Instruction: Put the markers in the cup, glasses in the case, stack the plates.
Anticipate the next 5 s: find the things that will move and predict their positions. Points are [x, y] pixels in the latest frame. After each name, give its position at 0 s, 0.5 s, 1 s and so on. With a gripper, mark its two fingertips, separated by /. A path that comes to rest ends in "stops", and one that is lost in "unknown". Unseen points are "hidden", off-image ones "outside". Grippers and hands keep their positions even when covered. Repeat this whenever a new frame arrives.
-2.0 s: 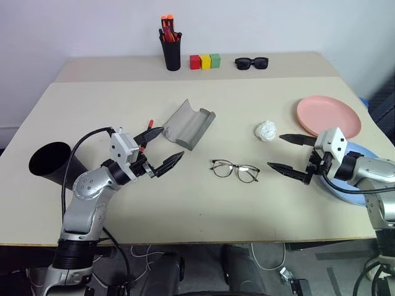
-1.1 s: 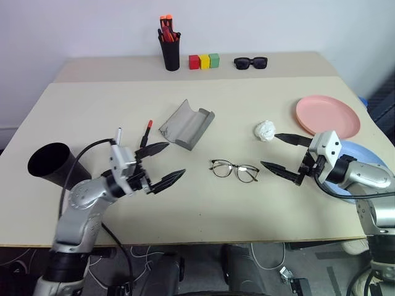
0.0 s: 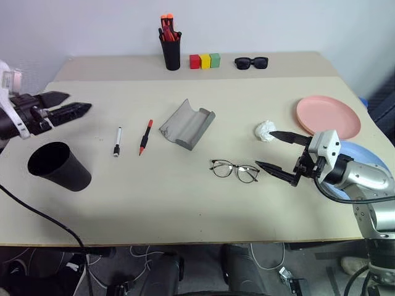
white marker with black cap: [118, 142] [118, 142] [118, 142] [118, 142] [118, 142] [119, 141] [126, 130] [139, 75] [120, 13] [51, 21] [2, 71]
left gripper: [70, 95]/[92, 105] [105, 111]/[110, 113] [115, 119]/[122, 123] [118, 130]/[129, 134] [116, 139]/[131, 144] [116, 144]/[131, 147] [123, 139]/[129, 140] [137, 91]/[142, 93] [119, 31]/[126, 35] [57, 36]/[65, 37] [11, 89]/[18, 88]
right gripper: [268, 133]/[255, 162] [267, 134]/[253, 162] [266, 134]/[252, 162] [262, 136]/[249, 163] [263, 136]/[249, 163] [263, 136]/[249, 163] [263, 136]/[249, 163] [266, 136]/[253, 164] [268, 131]/[264, 164] [254, 125]/[255, 162] [249, 126]/[250, 162]

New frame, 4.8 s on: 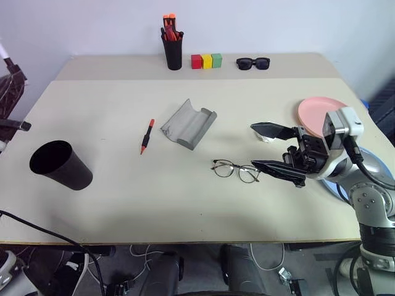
white marker with black cap: [4, 53] [0, 99] hidden hidden [67, 163] hidden hidden hidden [67, 163] hidden [67, 163]
red and black marker: [146, 137] [146, 137] [146, 137] [146, 137] [146, 137] [146, 137] [146, 137] [146, 137] [154, 138] [136, 100] [73, 46]
left gripper: [14, 73]/[22, 72] [6, 114]/[14, 113] [16, 123]/[44, 122] [37, 104]/[71, 101] [79, 82]/[110, 77] [110, 113]/[131, 113] [141, 131]/[156, 134] [141, 137]/[156, 140] [149, 142]/[154, 144] [133, 110]/[138, 111] [78, 68]/[85, 68]
right gripper: [250, 126]/[251, 162] [248, 125]/[248, 162] [248, 125]/[248, 161] [248, 125]/[248, 160] [249, 125]/[247, 159] [249, 124]/[245, 158] stops

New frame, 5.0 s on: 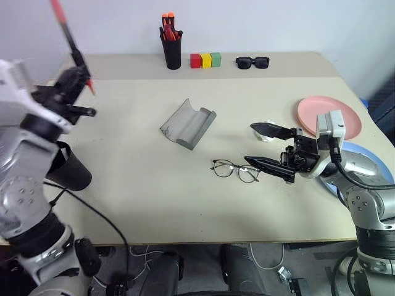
red and black marker: [73, 46] [29, 84] [17, 121] [70, 162] stops
left gripper: [78, 68]/[85, 68] [35, 100]/[41, 99] [20, 133]/[28, 131] [14, 138]/[50, 136] [38, 106]/[67, 105] [97, 114]/[122, 116] [156, 122]/[177, 126] [197, 130]/[210, 134] [198, 134]/[201, 137] [179, 138]/[181, 141] [176, 142]/[179, 146]
right gripper: [250, 125]/[244, 157] [254, 122]/[256, 157] [252, 123]/[255, 158] [252, 123]/[254, 157] [254, 113]/[251, 144] [254, 114]/[248, 143] [255, 115]/[246, 142] [258, 119]/[247, 144] [262, 123]/[251, 148] stops

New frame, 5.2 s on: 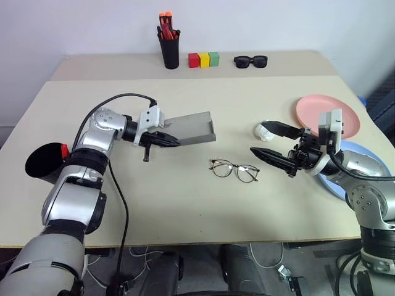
gray glasses case: [188, 129] [185, 141] [182, 144] [182, 144] [182, 144] [182, 144] [182, 144] [182, 144] [181, 144] [178, 144] [177, 144]
thin-framed eyeglasses: [235, 170] [235, 170] [235, 170] [235, 170] [235, 170] [235, 170] [235, 159] [235, 148] [214, 136] [187, 130] [175, 140]
pink plate: [329, 117] [329, 117] [329, 117] [329, 117] [329, 117] [329, 117] [329, 117] [329, 117] [327, 116] [324, 114] [322, 113]
left gripper: [178, 141]/[181, 144] [175, 150]/[177, 154] [174, 152]/[173, 166] [173, 143]/[171, 165] [166, 132]/[168, 155] [162, 122]/[167, 146] [159, 116]/[165, 138] [156, 109]/[163, 131] [147, 106]/[156, 127] [143, 109]/[152, 131] [140, 111]/[150, 133]
right gripper: [260, 123]/[250, 149] [260, 124]/[250, 149] [263, 124]/[252, 149] [258, 132]/[247, 156] [249, 144]/[239, 168] [240, 157]/[235, 173] [238, 149]/[235, 159] [237, 140]/[235, 145] [215, 129]/[213, 132] [189, 124]/[187, 127] [177, 134]/[175, 137]

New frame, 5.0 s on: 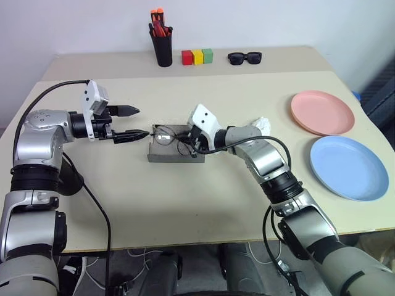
gray glasses case: [177, 144] [177, 144] [177, 144] [177, 144] [177, 144] [177, 144] [178, 149] [173, 159] [169, 168] [167, 174] [167, 174]
thin-framed eyeglasses: [175, 140] [179, 146] [176, 150] [176, 150] [180, 149] [180, 149] [178, 153] [174, 160] hidden hidden hidden
left gripper: [140, 111]/[150, 133] [141, 106]/[151, 129] [143, 105]/[152, 128] [149, 99]/[162, 120] [159, 97]/[162, 101] [170, 109]/[173, 111] [177, 123]/[180, 126] [177, 132]/[180, 136] [168, 148]/[170, 152] [172, 140]/[176, 146] [182, 97]/[190, 117]
right gripper: [177, 134]/[175, 137] [181, 140]/[179, 142] [189, 117]/[178, 140] [225, 109]/[214, 132] [236, 127]/[224, 151] [233, 129]/[222, 155] [234, 129]/[222, 155] [234, 130]/[222, 155] [234, 128]/[222, 154] [247, 128]/[232, 151] [301, 125]/[277, 142]

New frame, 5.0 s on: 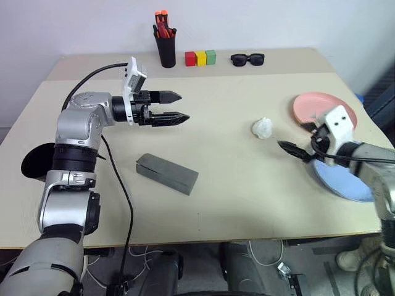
blue plate: [349, 168] [351, 170] [357, 165] [348, 147] [333, 124] [316, 103] stops
pink plate: [323, 113] [325, 115] [323, 110] [321, 109] [319, 108] [317, 107] stops
crumpled white paper ball: [262, 128] [262, 128] [265, 129] [263, 129] [261, 128] [259, 127] [259, 127] [269, 123] [289, 110] [314, 111] hidden
left gripper: [182, 97]/[190, 117] [189, 102]/[194, 124] [188, 100]/[194, 121] [186, 95]/[194, 115] [184, 91]/[193, 112] [182, 87]/[193, 108] [183, 86]/[194, 107] [183, 86]/[193, 107] [182, 86]/[193, 107] [182, 87]/[194, 107] [180, 89]/[192, 110]
right gripper: [301, 125]/[277, 142] [325, 162]/[301, 177] [329, 169]/[327, 174] [323, 152]/[320, 157] [310, 132]/[308, 136] [302, 109]/[297, 115] [271, 113]/[257, 121] [275, 114]/[260, 123] [292, 104]/[282, 112] [314, 102]/[301, 114] [299, 79]/[278, 94]

